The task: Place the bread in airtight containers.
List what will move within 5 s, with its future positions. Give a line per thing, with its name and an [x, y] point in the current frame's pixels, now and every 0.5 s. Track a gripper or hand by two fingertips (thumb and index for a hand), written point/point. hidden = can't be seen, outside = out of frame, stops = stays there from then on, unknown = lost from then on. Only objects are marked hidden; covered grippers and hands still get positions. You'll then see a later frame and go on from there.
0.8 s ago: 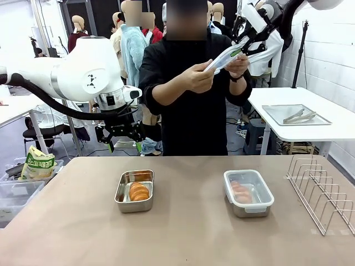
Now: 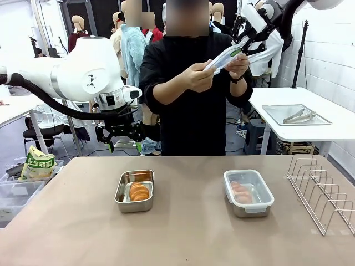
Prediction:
clear plastic lid with white rim: [225, 58] [225, 59] [224, 60] [224, 60] [223, 61] [219, 67] [204, 89] [158, 152] [135, 183] stops
hand on the left: [211, 60]/[215, 68] [210, 62]/[214, 69] [208, 64]/[213, 71] [208, 65]/[213, 72] [206, 65]/[212, 72] [202, 71]/[207, 79] [187, 90]/[191, 100] [145, 151]/[136, 159] [123, 184]/[109, 192] [120, 186]/[111, 194] [119, 185]/[113, 191]
hand on the right: [239, 55]/[227, 64] [238, 56]/[226, 65] [236, 57]/[225, 66] [236, 57]/[225, 67] [235, 58]/[224, 68] [231, 63]/[219, 73] [217, 81]/[209, 92] [177, 140]/[182, 153] [153, 177]/[160, 189] [151, 178]/[156, 190] [149, 179]/[154, 194]
robot's right gripper: [230, 54]/[231, 56] [229, 54]/[231, 57] [225, 48]/[236, 62] [224, 45]/[241, 65] stops

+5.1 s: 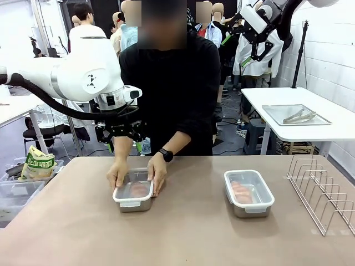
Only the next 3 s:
hand on the left: [119, 185]/[114, 191] [119, 169]/[115, 175] [120, 154]/[116, 160] [140, 152]/[141, 157] [152, 156]/[157, 160] [151, 157]/[156, 160] [149, 157]/[155, 161]
hand on the right: [149, 179]/[154, 194] [171, 167]/[175, 178] [194, 155]/[196, 162] [220, 153]/[223, 157] [228, 154]/[232, 159] [223, 154]/[227, 160] [221, 155]/[224, 160]

